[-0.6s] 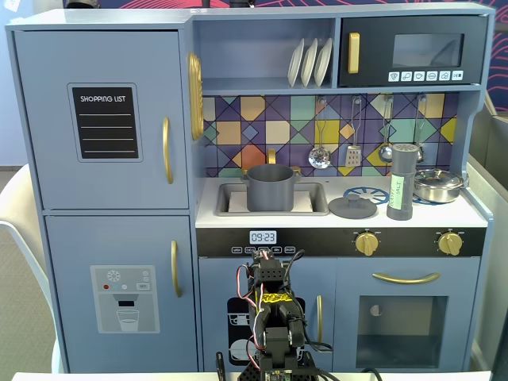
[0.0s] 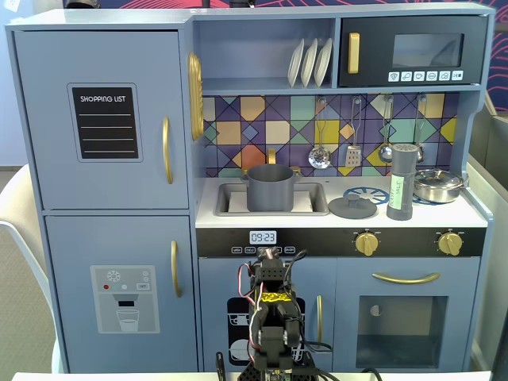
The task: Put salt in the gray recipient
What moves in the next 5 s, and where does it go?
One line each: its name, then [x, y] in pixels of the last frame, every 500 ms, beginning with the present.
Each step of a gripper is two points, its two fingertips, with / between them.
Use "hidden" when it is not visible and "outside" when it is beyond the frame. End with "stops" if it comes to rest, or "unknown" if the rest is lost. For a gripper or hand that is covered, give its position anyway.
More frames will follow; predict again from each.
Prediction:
gray salt shaker with green label: [402, 182] [402, 182] [402, 182] [402, 182] [402, 182] [401, 180] [384, 158] [330, 129] [256, 130] [254, 143] [250, 140]
black robot gripper: [271, 249]/[266, 249] [317, 227]/[302, 226] [364, 205]/[337, 203] [398, 190]/[366, 188] [415, 184]/[385, 182] [423, 175]/[394, 173] [401, 158]/[376, 149] [341, 139]/[328, 120] [260, 143]/[268, 121] [254, 151]/[266, 134] [250, 149]/[263, 131]

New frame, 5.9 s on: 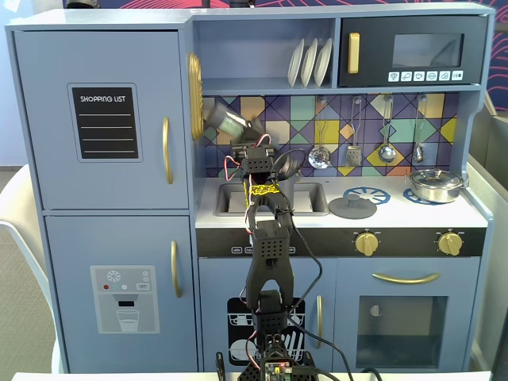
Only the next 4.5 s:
gray salt shaker with green label: [240, 129] [349, 116] [396, 163] [399, 173] [402, 180] stops
black robot gripper: [245, 140]/[256, 119] [367, 118]/[341, 110] [414, 155]/[385, 153] [417, 163]/[388, 162] [419, 171]/[390, 170] [404, 176]/[374, 173] [363, 185]/[333, 180] [328, 204]/[305, 200] [299, 230]/[286, 228] [275, 251]/[271, 251]

